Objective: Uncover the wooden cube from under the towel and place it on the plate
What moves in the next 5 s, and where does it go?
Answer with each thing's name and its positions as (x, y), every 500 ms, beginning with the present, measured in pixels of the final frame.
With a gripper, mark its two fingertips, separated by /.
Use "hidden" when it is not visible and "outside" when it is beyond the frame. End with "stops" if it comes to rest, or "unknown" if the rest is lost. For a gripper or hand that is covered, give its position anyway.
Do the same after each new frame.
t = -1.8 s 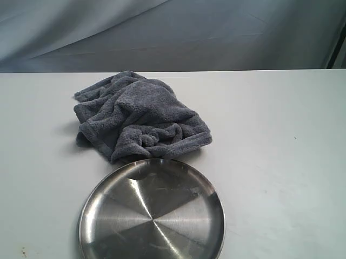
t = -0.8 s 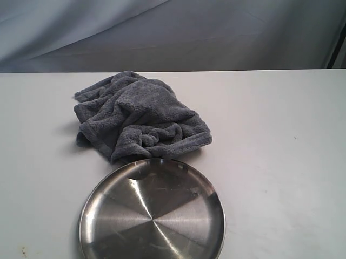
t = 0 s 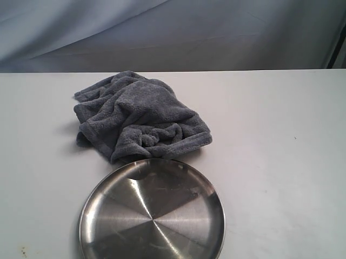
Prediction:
robot's right gripper: outside outside outside (341, 99)/(341, 99) (287, 99)/(287, 99) (236, 111)/(236, 111) (215, 107)/(221, 104) (198, 108)/(214, 99) (177, 119)/(177, 119) (136, 127)/(136, 127) (144, 103)/(144, 103)

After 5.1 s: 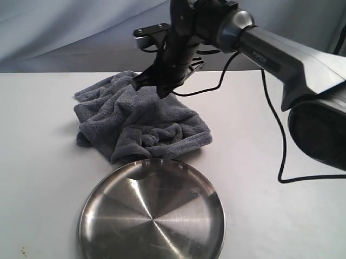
robot's right gripper: (159, 95)/(159, 95) (197, 111)/(197, 111) (208, 128)/(208, 128) (199, 116)/(213, 111) (192, 111)/(212, 101) (109, 120)/(129, 92) (114, 161)/(121, 126) (121, 152)/(123, 130) (123, 144)/(123, 140) (122, 151)/(122, 149) (109, 136)/(109, 133)

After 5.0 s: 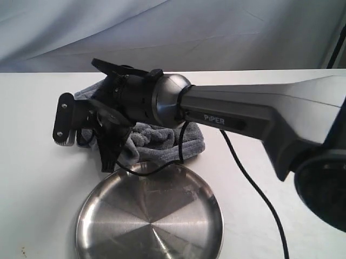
grey towel: (138, 120) (139, 122) (139, 121) (139, 116) (138, 106) (148, 99) (158, 97) (155, 103) (155, 107) stops
robot's right gripper: (109, 136)/(109, 133) (94, 112)/(95, 109) (97, 90)/(98, 87) (120, 59)/(122, 57) (147, 30)/(149, 29) (178, 20)/(180, 19) (209, 20)/(211, 19) (214, 47)/(216, 47) (219, 93)/(228, 90) (200, 114)/(228, 107) (181, 95)/(209, 75)

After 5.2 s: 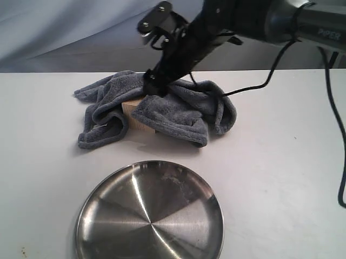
robot's right gripper: (152, 91)/(177, 62) (137, 97)/(154, 61) (136, 97)/(149, 68) (138, 91)/(145, 74) (141, 82)/(141, 82) (142, 95)/(154, 70) (144, 85)/(146, 82) (133, 69)/(134, 67) (134, 54)/(136, 53) (142, 61)/(143, 60) (168, 55)/(170, 53)

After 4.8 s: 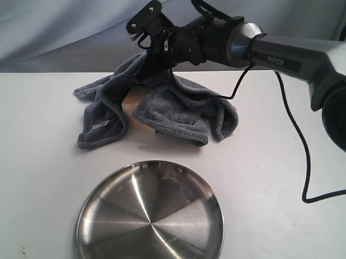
grey towel: (155, 104) (159, 104) (159, 105) (158, 109) (158, 111) (159, 113) stops
robot's right gripper: (154, 57)/(156, 56) (184, 53)/(185, 52) (186, 64)/(188, 63) (189, 92)/(190, 91) (188, 108)/(189, 107) (180, 113)/(202, 95) (171, 90)/(196, 67) (128, 85)/(145, 51) (134, 95)/(147, 60) (133, 93)/(141, 58) (137, 90)/(140, 78)

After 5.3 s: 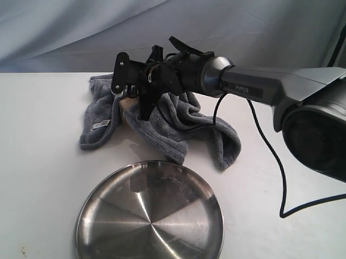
grey towel: (159, 115) (159, 113) (161, 113) (172, 113) (185, 112) (200, 113) (207, 115) (207, 115) (207, 116) (211, 117) (223, 118)
robot's right gripper: (140, 88)/(141, 87) (138, 66)/(138, 65) (157, 60)/(157, 59) (193, 62)/(193, 62) (238, 110)/(238, 110) (280, 119)/(281, 119) (279, 121)/(288, 117) (265, 100)/(296, 87) (192, 84)/(215, 63) (178, 114)/(202, 87) (206, 118)/(226, 96)

